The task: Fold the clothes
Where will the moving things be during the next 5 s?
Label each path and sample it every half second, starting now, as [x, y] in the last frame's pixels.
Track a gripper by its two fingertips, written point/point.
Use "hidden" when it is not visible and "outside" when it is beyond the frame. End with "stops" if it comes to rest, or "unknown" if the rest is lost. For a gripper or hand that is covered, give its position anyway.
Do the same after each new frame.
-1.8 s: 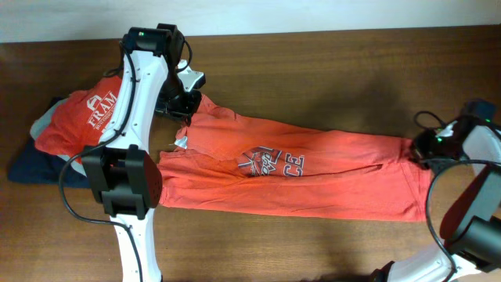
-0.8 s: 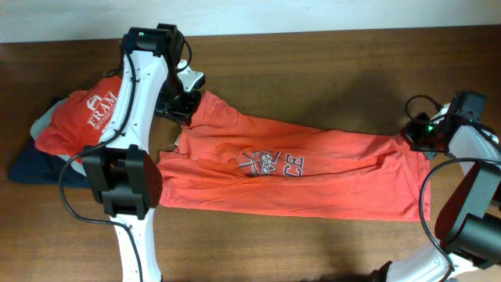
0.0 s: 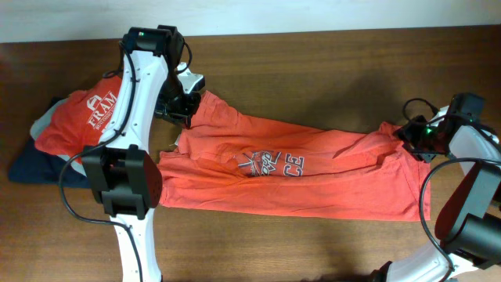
robot's left gripper: [187, 126]/[189, 126] [186, 126]/[189, 127] [186, 126]/[189, 127] [186, 126]/[189, 127] [181, 122]/[191, 124] [187, 122]/[198, 123] [191, 145]/[201, 147] [188, 154]/[199, 155] [181, 155]/[190, 156] [178, 148]/[191, 148] [201, 140]/[219, 145]
robot's right gripper: [394, 133]/[403, 144] [391, 129]/[397, 137] [395, 129]/[395, 130] [404, 130]/[404, 130] [413, 132]/[413, 132] [410, 131]/[411, 131] [439, 148]/[439, 148] [445, 172]/[445, 172] [449, 179]/[452, 183] [440, 162]/[452, 179] [426, 149]/[439, 167]

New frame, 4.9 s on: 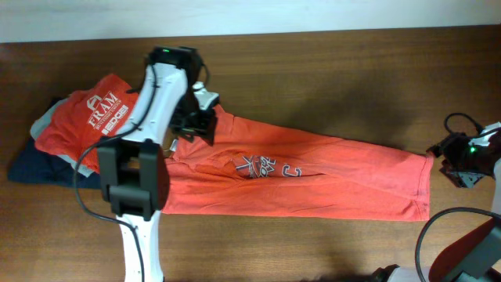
robot's left gripper: [193, 141]/[211, 144] [213, 156]/[225, 162] [213, 155]/[213, 156] [208, 148]/[214, 151] [222, 160]/[224, 161] [215, 155]/[233, 161] [216, 168]/[232, 174] [214, 160]/[221, 163] [213, 157]/[213, 157] [218, 167]/[218, 167] [229, 181]/[239, 188]

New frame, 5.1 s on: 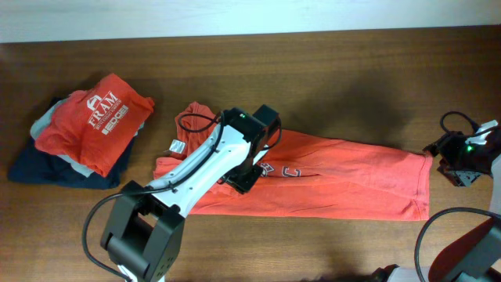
robot's left gripper: [226, 179]/[240, 188] [182, 145]/[205, 149] [190, 150]/[207, 152] [197, 155]/[198, 155] [197, 156]/[197, 156] [193, 160]/[194, 160] [179, 134]/[191, 136] [171, 103]/[191, 105] [164, 105]/[183, 107] [158, 96]/[176, 96] [135, 85]/[162, 85]
robot's right gripper: [424, 149]/[438, 167] [422, 148]/[436, 166] [410, 145]/[428, 163] [421, 153]/[426, 158] [409, 169]/[409, 170] [424, 147]/[424, 147] [423, 137]/[435, 150] [409, 161]/[426, 176] [405, 160]/[418, 171] [418, 156]/[431, 165] [401, 153]/[411, 158]

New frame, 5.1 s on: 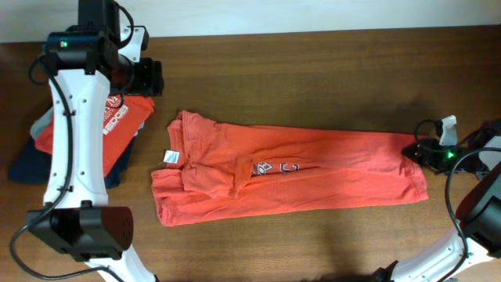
robot's right gripper: [401, 153]/[409, 158] [406, 158]/[415, 167] [412, 168]/[415, 172] [428, 172]/[428, 172] [448, 131]/[448, 132] [365, 128]/[366, 129] [301, 159]/[301, 159] [290, 161]/[306, 159] [328, 157]/[328, 157] [299, 180]/[299, 180] [288, 187]/[289, 187]

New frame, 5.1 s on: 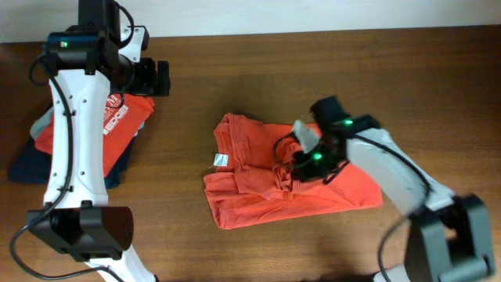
orange-red T-shirt with grey print: [288, 171] [288, 171] [288, 171] [288, 171] [288, 171] [288, 171] [288, 171] [288, 171] [288, 171] [277, 169] [258, 166]
robot's left gripper: [127, 85]/[170, 85] [127, 85]/[170, 85] [127, 85]/[170, 85] [127, 85]/[170, 85] [127, 85]/[170, 85] [127, 85]/[170, 85] [131, 77]/[173, 76] [158, 121]/[190, 116] [196, 160]/[224, 156] [230, 169]/[241, 167] [206, 179]/[206, 179]
robot's right gripper: [295, 176]/[295, 176] [316, 171]/[316, 171] [294, 209]/[294, 209] [304, 173]/[304, 173] [285, 159]/[286, 159] [275, 145]/[275, 145] [335, 126]/[335, 126] [346, 131]/[347, 132] [348, 132]/[349, 132] [348, 135]/[349, 136] [348, 136]/[349, 137]

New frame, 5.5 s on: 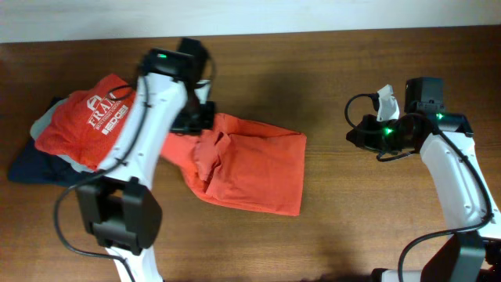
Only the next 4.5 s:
orange-red T-shirt with grey print: [240, 164] [252, 166] [265, 168] [275, 169] stops
robot's left gripper: [202, 134]/[202, 134] [281, 163]/[281, 163] [292, 179]/[293, 179] [305, 173]/[314, 178] [285, 160]/[318, 183] [246, 123]/[250, 125] [245, 149]/[245, 149] [268, 172]/[268, 172] [288, 209]/[288, 209] [255, 145]/[255, 145]
robot's right gripper: [348, 136]/[349, 137] [348, 136]/[349, 137] [348, 136]/[349, 137] [347, 136]/[349, 137] [348, 137]/[351, 138] [347, 138]/[351, 139] [347, 138]/[351, 139] [347, 138]/[351, 139] [347, 138]/[351, 139] [321, 139]/[325, 139]

